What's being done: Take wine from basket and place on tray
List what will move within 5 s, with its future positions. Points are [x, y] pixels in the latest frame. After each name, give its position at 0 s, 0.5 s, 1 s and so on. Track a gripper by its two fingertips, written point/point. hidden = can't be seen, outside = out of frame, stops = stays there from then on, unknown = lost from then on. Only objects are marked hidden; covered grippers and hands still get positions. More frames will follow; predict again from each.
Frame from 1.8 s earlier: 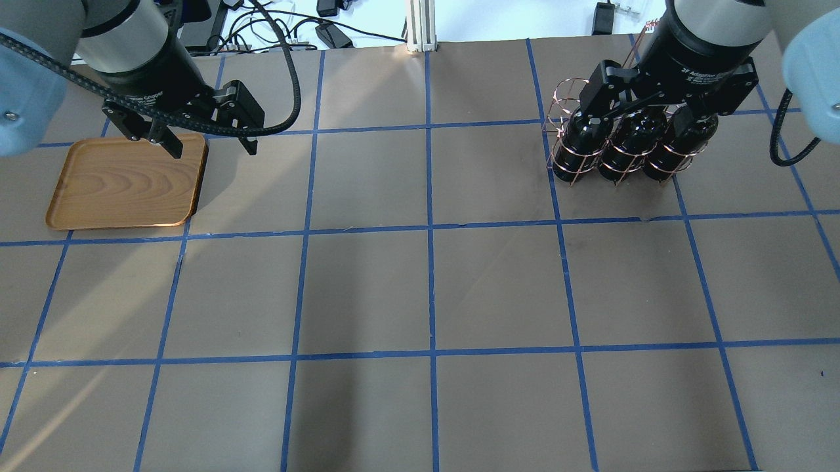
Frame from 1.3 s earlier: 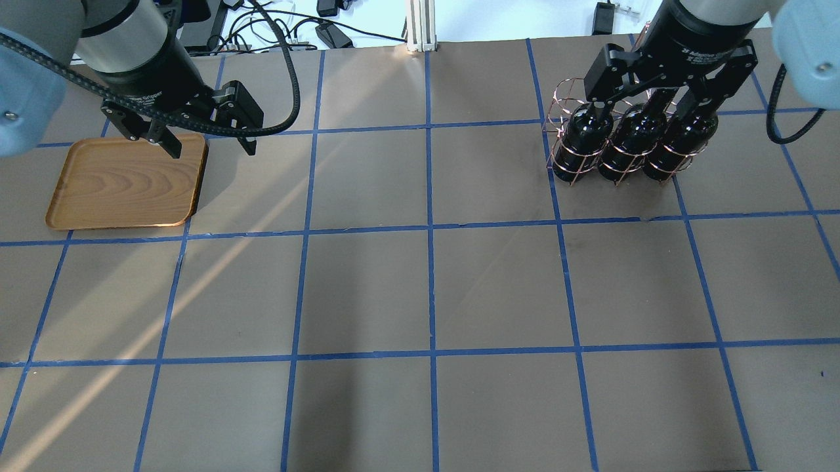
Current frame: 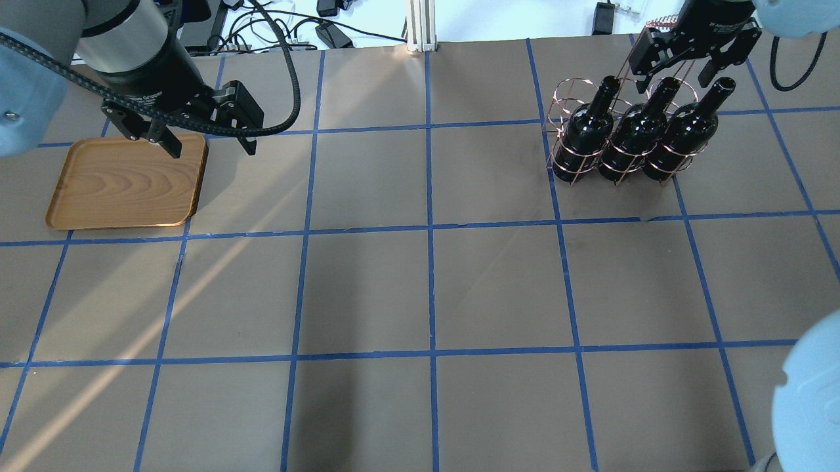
dark wine bottle: [637, 134] [637, 134] [637, 134] [643, 133] [657, 130] [671, 127] [598, 164] [520, 203] [441, 242] [418, 247] [412, 248]
robot's left gripper: [181, 151]/[250, 148] [182, 151]/[251, 148] [183, 151]/[252, 148] [184, 151]/[252, 148] [184, 151]/[253, 147] [184, 151]/[253, 147] [184, 150]/[253, 147] [179, 147]/[248, 143] [156, 143]/[226, 136] stops
robot's right gripper: [644, 86]/[702, 81] [635, 91]/[689, 87] [643, 100]/[676, 97] [652, 90]/[671, 88] [679, 51]/[702, 49] [695, 70]/[720, 68] [633, 141]/[659, 142] [499, 172]/[522, 174] [426, 211]/[447, 215] [405, 214]/[426, 218] [401, 216]/[422, 220]

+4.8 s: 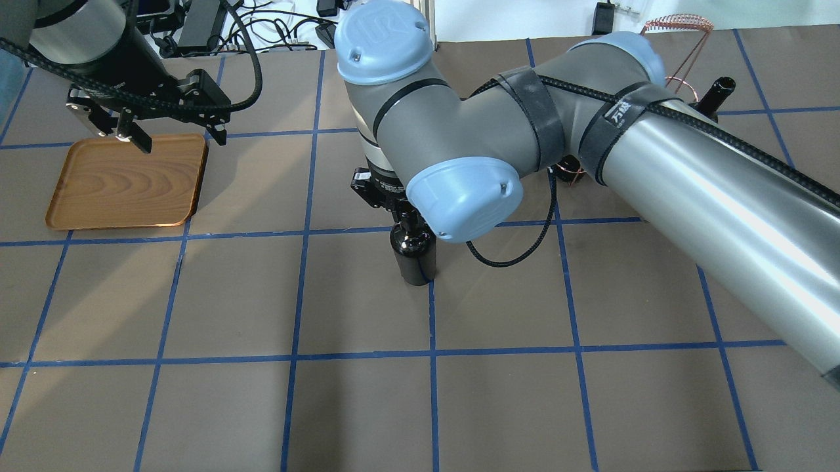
robot's left gripper: [152, 146]/[221, 139] [150, 146]/[219, 139] [148, 146]/[218, 139] [149, 147]/[218, 139] [150, 148]/[219, 140] [154, 148]/[223, 141] [195, 152]/[264, 147] [279, 164]/[346, 163] [349, 182]/[411, 183] [375, 204]/[432, 206] [381, 216]/[426, 218]
robot's right gripper: [403, 216]/[423, 219] [401, 217]/[421, 220] [400, 216]/[420, 220] [399, 215]/[419, 219] [386, 208]/[430, 217] [390, 179]/[454, 187] [493, 144]/[563, 143] [585, 145]/[659, 136] [590, 132]/[664, 123] [588, 115]/[664, 113] [588, 114]/[663, 114]

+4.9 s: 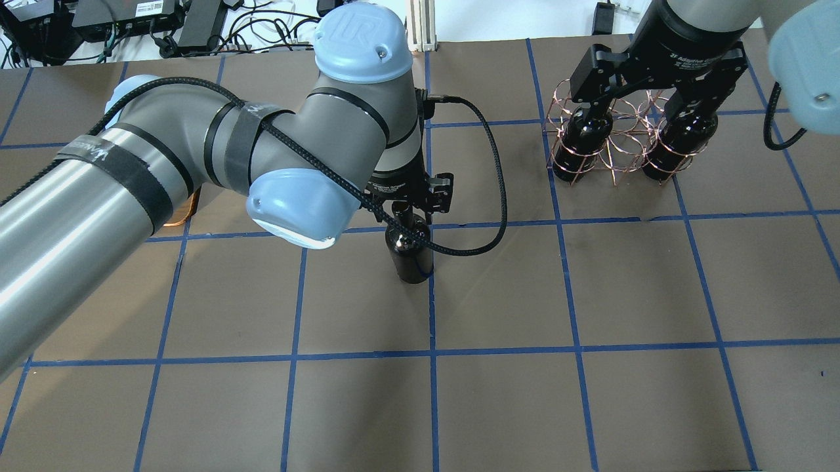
dark wine bottle: [409, 245] [409, 245] [403, 230] [353, 179] [258, 156] [170, 148] [116, 148] [98, 149] stops
robot's left gripper: [381, 216]/[427, 217] [389, 218]/[418, 220] [389, 211]/[410, 212] [331, 148]/[353, 148] [213, 115]/[234, 114] [110, 104]/[130, 104] [48, 106]/[67, 107] [37, 111]/[54, 114] [40, 115]/[56, 118] [18, 109]/[60, 116] outside/[50, 104]

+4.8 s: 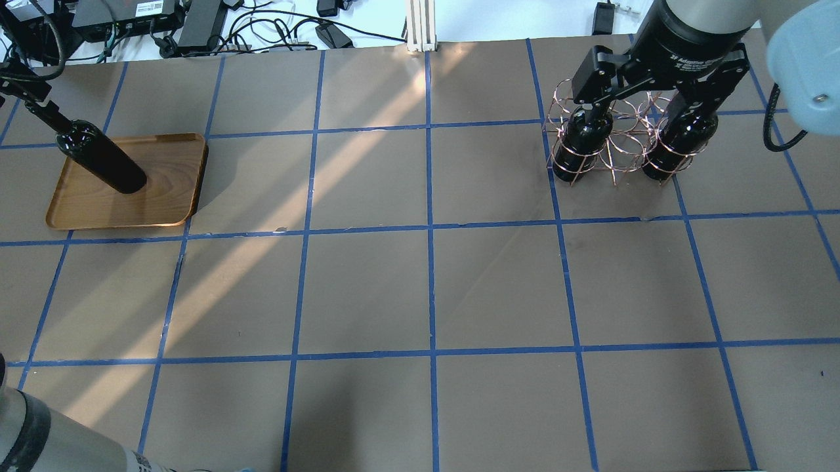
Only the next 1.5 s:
robot's left gripper: outside/[50, 111] [21, 95]/[82, 95] [104, 109]/[172, 100] [171, 118]/[242, 111]

